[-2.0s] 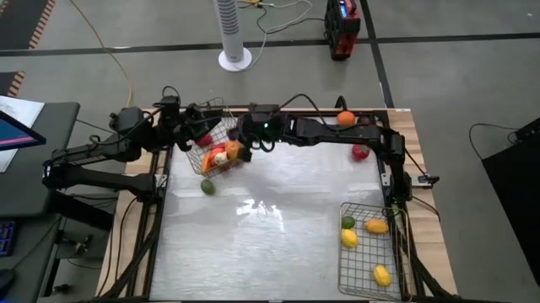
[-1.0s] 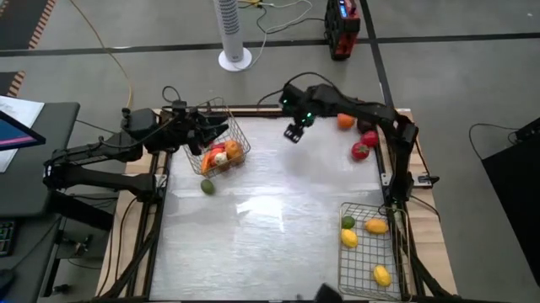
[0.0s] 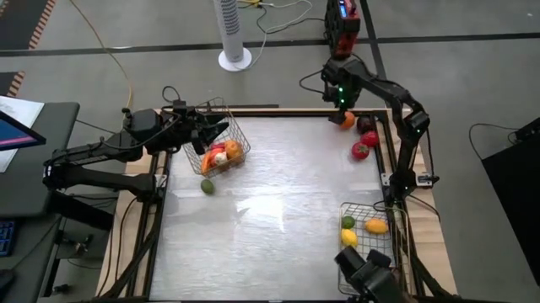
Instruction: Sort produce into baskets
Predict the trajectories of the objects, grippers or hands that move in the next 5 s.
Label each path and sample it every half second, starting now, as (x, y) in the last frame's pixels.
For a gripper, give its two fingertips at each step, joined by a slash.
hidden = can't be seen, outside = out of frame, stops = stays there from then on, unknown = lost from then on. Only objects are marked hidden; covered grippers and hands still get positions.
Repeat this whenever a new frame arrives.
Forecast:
red tomato: (360, 151) (360, 151) (360, 151) (360, 151) (360, 151) (360, 151) (360, 151) (360, 151) (354, 151) (337, 151) (321, 151)
robot's left gripper: (225, 116)/(228, 123) (225, 116)/(228, 123) (226, 117)/(228, 123) (226, 117)/(228, 124) (226, 118)/(228, 124) (227, 120)/(229, 128) (228, 124)/(229, 132) stops
robot's right gripper: (340, 124)/(348, 109) (342, 127)/(349, 111) (344, 129)/(350, 115) (344, 128)/(348, 117) (343, 127)/(345, 122) (338, 129)/(342, 124) (337, 148)/(351, 139) (347, 147)/(363, 141) (352, 153)/(371, 148) (351, 157)/(369, 152) (323, 159)/(335, 152)

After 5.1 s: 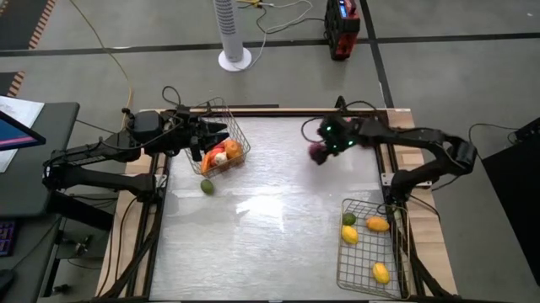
red tomato: (317, 151) (268, 151) (245, 157) (259, 172) (285, 195) (318, 209) (347, 214) (363, 230) (362, 234) stops
yellow lemon: (349, 235) (349, 235) (349, 235) (349, 235) (349, 235) (349, 235) (350, 235) (350, 239) (351, 247) (352, 252) (352, 252)
robot's left gripper: (227, 126)/(229, 134) (214, 119)/(214, 127) (211, 122)/(210, 130) (211, 122)/(211, 132) (215, 115)/(223, 125) (217, 113)/(225, 123) (211, 108)/(221, 117) (210, 107)/(221, 116) (213, 107)/(222, 116) (215, 108)/(223, 115) (217, 110)/(225, 117)
robot's right gripper: (310, 159)/(322, 152) (257, 163)/(267, 153) (225, 151)/(233, 137) (244, 171)/(248, 154) (302, 215)/(302, 197) (318, 215)/(316, 194) (358, 227)/(360, 206) (374, 238)/(378, 215) (341, 207)/(347, 189) (338, 149)/(353, 135) (349, 138)/(368, 130)

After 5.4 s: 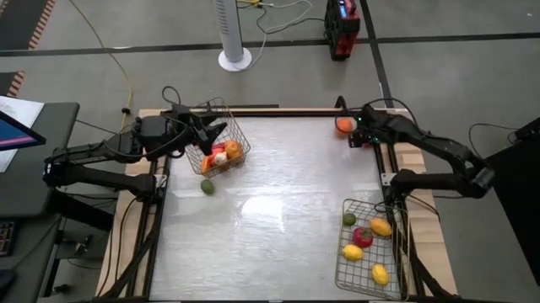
red tomato: (370, 139) (370, 139) hidden hidden hidden hidden (369, 139) (368, 139) hidden hidden (332, 161)
robot's right gripper: (357, 140)/(376, 138) (359, 138)/(379, 142) (359, 140)/(378, 145) (360, 145)/(374, 147) (357, 150)/(367, 150) (362, 157)/(376, 155) (364, 140)/(384, 142) (358, 139)/(377, 140) (358, 143)/(374, 142) (354, 144)/(370, 143) (331, 161)/(342, 157)

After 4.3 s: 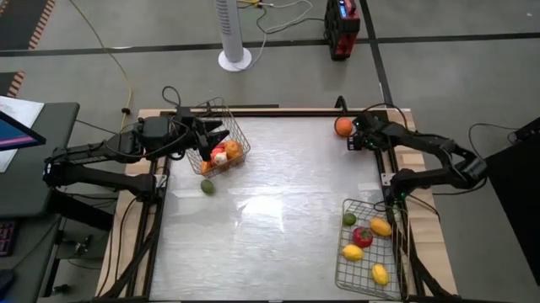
red tomato: hidden hidden (336, 178) (362, 213) (379, 236) (378, 252) (374, 263) stops
robot's left gripper: (223, 123)/(229, 131) (222, 122)/(229, 131) (222, 122)/(228, 130) (222, 122)/(228, 131) (222, 122)/(228, 131) (222, 124)/(229, 133) (222, 122)/(229, 131) (224, 124)/(230, 132) (226, 129)/(231, 136) (227, 136)/(231, 143) (227, 136)/(231, 143)
robot's right gripper: (358, 144)/(374, 143) (341, 149)/(356, 146) (326, 180)/(327, 178) (369, 221)/(370, 222) (392, 235)/(404, 231) (391, 234)/(404, 230) (353, 187)/(367, 180) (341, 129)/(361, 124) (331, 128)/(350, 125) (330, 129)/(349, 126) (330, 131)/(346, 128)

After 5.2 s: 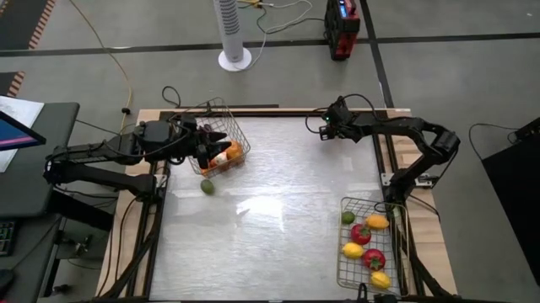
round orange: (343, 127) (342, 126) (341, 124) (340, 122) (339, 120) (338, 120) (326, 127) (318, 129) (312, 130) hidden (310, 130)
yellow-orange mango: (376, 221) (376, 221) (376, 221) (376, 221) (376, 221) (376, 221) (376, 224) (376, 228) stops
yellow lemon: (381, 279) (381, 279) (381, 279) (381, 279) (381, 279) hidden (375, 283) (373, 286) (371, 290) stops
robot's right gripper: (331, 130)/(345, 128) (333, 129)/(342, 127) (325, 129)/(332, 128) (324, 125)/(337, 114) (330, 127)/(342, 114) (334, 126)/(345, 112) (327, 133)/(336, 120) (319, 137)/(325, 122) (314, 136)/(321, 119) (331, 188)/(335, 170) (364, 214)/(365, 194)

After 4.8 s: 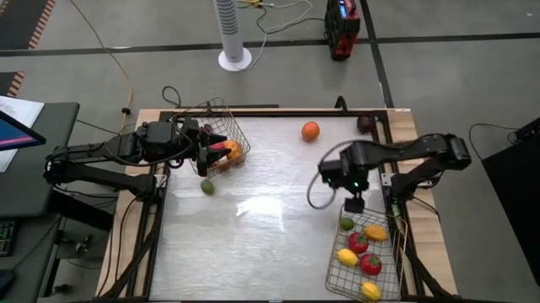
red tomato: (370, 264) (370, 262) (375, 258) (376, 252) stops
yellow-orange mango: (375, 232) (375, 231) (377, 226) (372, 221) (372, 221) (368, 220) stops
yellow lemon: (370, 290) (371, 289) (376, 284) (385, 279) stops
robot's left gripper: (227, 139)/(231, 150) (227, 140)/(231, 151) (227, 140)/(231, 151) (227, 141)/(231, 151) (228, 144)/(231, 154) (228, 143)/(231, 153) (228, 144)/(231, 153) (227, 144)/(231, 153) (227, 143)/(231, 153) (227, 141)/(231, 150) (252, 143)/(259, 149)
robot's right gripper: (356, 206)/(360, 187) (368, 215)/(367, 200) (367, 208)/(364, 202) (361, 209)/(357, 203) (361, 213)/(355, 195) (299, 156)/(308, 142) (298, 136)/(312, 124) (302, 122)/(318, 116) (312, 122)/(328, 114) (303, 128)/(318, 118) (307, 116)/(322, 106)

